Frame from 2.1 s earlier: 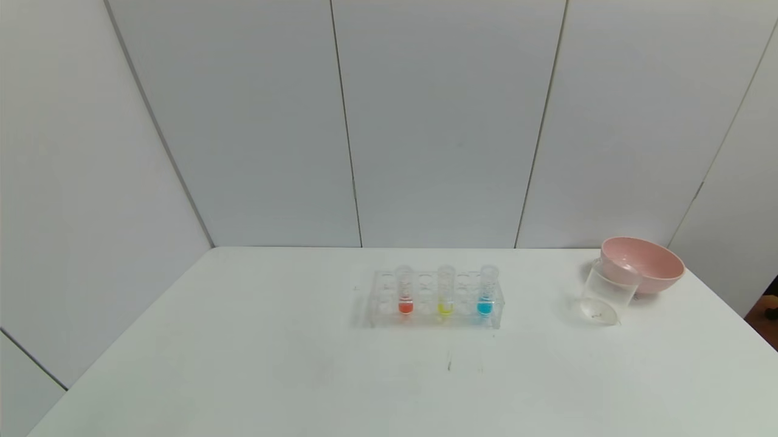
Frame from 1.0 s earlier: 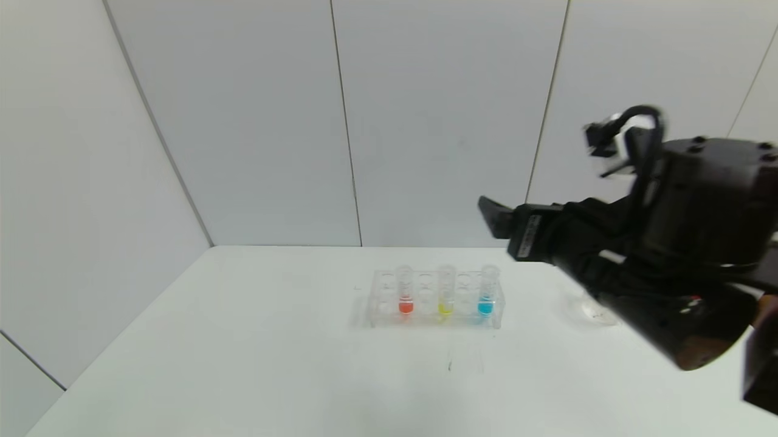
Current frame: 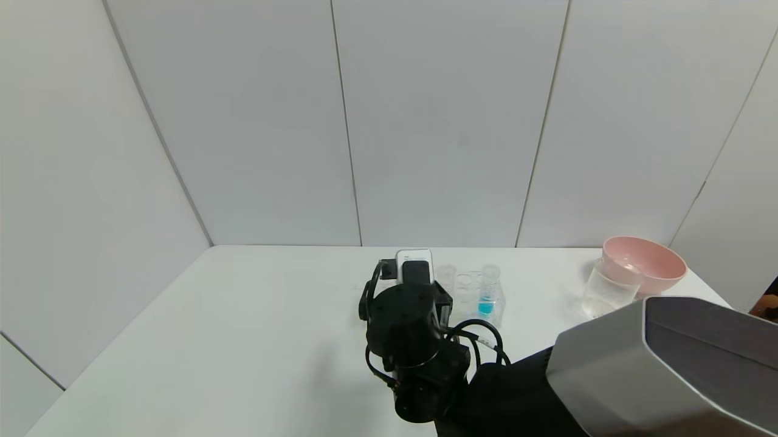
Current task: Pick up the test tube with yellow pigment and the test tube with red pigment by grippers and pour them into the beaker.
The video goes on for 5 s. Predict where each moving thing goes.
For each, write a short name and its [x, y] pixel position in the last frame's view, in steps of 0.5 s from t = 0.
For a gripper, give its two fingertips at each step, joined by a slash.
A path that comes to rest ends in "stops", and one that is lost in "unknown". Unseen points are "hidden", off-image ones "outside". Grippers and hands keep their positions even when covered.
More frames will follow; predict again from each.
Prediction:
test tube with red pigment: hidden hidden hidden hidden hidden hidden [550, 177] [678, 179] [679, 194] [680, 208] [676, 220]
robot's right gripper: [374, 283]/[433, 282] [382, 274]/[434, 275] [391, 276]/[426, 276] [401, 273]/[417, 272] [401, 253]/[418, 252] [423, 195]/[441, 196] [541, 162]/[559, 163] [661, 166]/[676, 165] [681, 178]/[697, 168] [655, 214]/[668, 201] [648, 224]/[658, 209]

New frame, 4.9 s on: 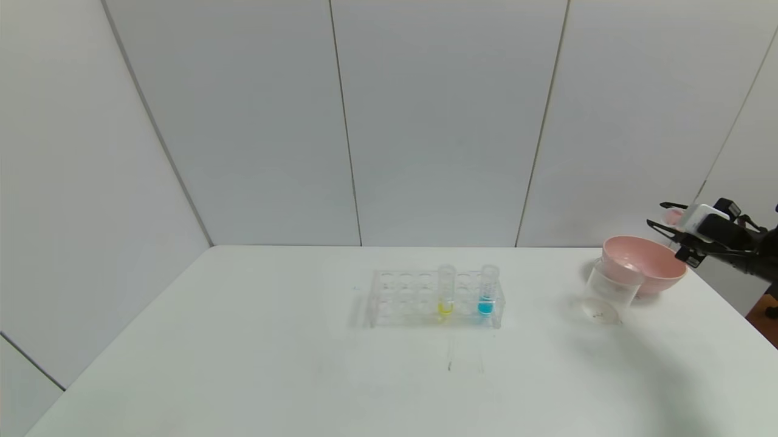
test tube with red pigment: [681, 218] [667, 222] [668, 223] [669, 220] [672, 216] [668, 211] [671, 189] [674, 213] [659, 246] [642, 264] [636, 267]
robot's right gripper: [650, 222]/[661, 208] [641, 221]/[650, 206] [649, 221]/[655, 206] [650, 218]/[656, 203] [653, 210]/[658, 196] [649, 206]/[654, 191] [647, 182]/[663, 172] [654, 203]/[670, 205] [647, 234]/[666, 237] [638, 235]/[675, 242] [646, 178]/[695, 186]

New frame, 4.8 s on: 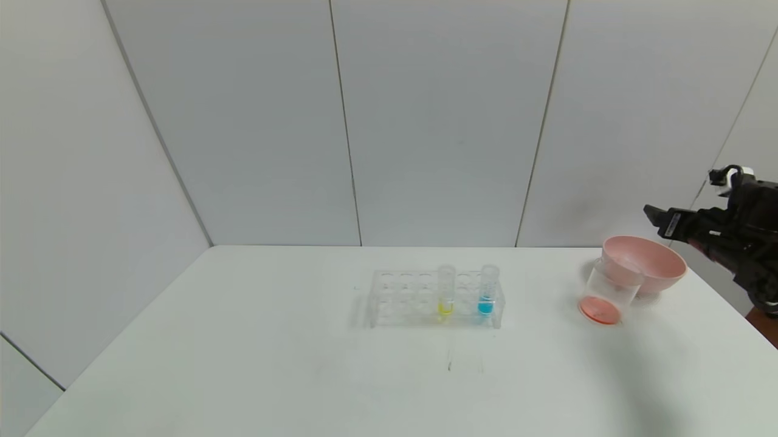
test tube with yellow pigment: [446, 293] [446, 293] [446, 293] [446, 293] [446, 293] [446, 293] [446, 293] hidden hidden [518, 200] [619, 194]
robot's right gripper: [646, 208]/[691, 215] [611, 142]/[661, 152] [527, 207]/[587, 215] [458, 298]/[521, 292] [434, 314]/[492, 305] [423, 300]/[475, 292] [430, 285]/[467, 279] [442, 280]/[456, 278] [451, 247]/[466, 244] [498, 179]/[515, 178] [605, 181]/[620, 180]

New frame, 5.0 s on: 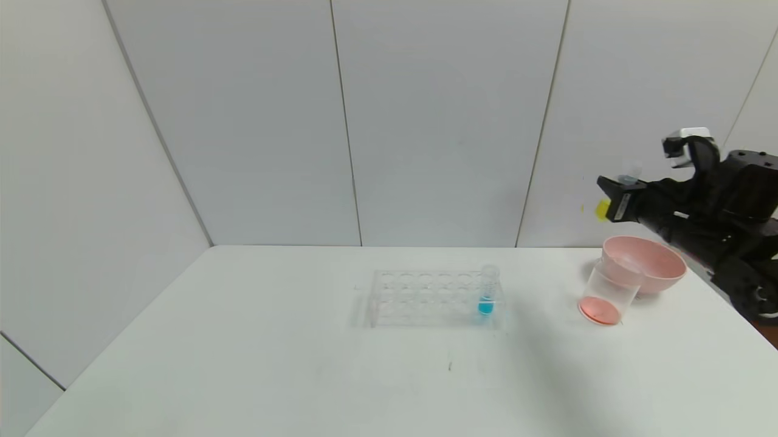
test tube with yellow pigment: [619, 194] [667, 202] [716, 209] [699, 216] [684, 221] [675, 229] [673, 230] [671, 230] stops
robot's right gripper: [605, 181]/[620, 180] [689, 195]/[705, 191] [694, 208]/[709, 197] [676, 217]/[688, 203] [661, 221]/[670, 206] [655, 230]/[663, 216] stops

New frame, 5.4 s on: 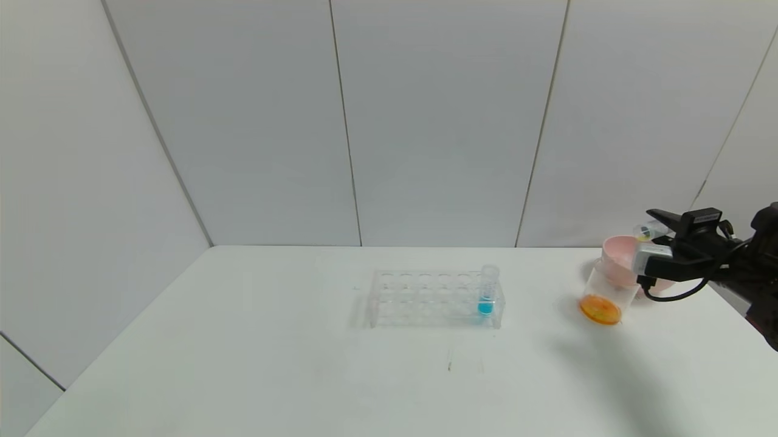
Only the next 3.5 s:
test tube with yellow pigment: [656, 229] [668, 198] [687, 182] [674, 215] [656, 250] [647, 270] stops
robot's right gripper: [645, 229]/[648, 215] [650, 190]/[659, 176] [667, 172]/[685, 167] [659, 208]/[675, 210] [640, 217]/[672, 220] [643, 212]/[688, 215] [708, 159]/[777, 162] outside

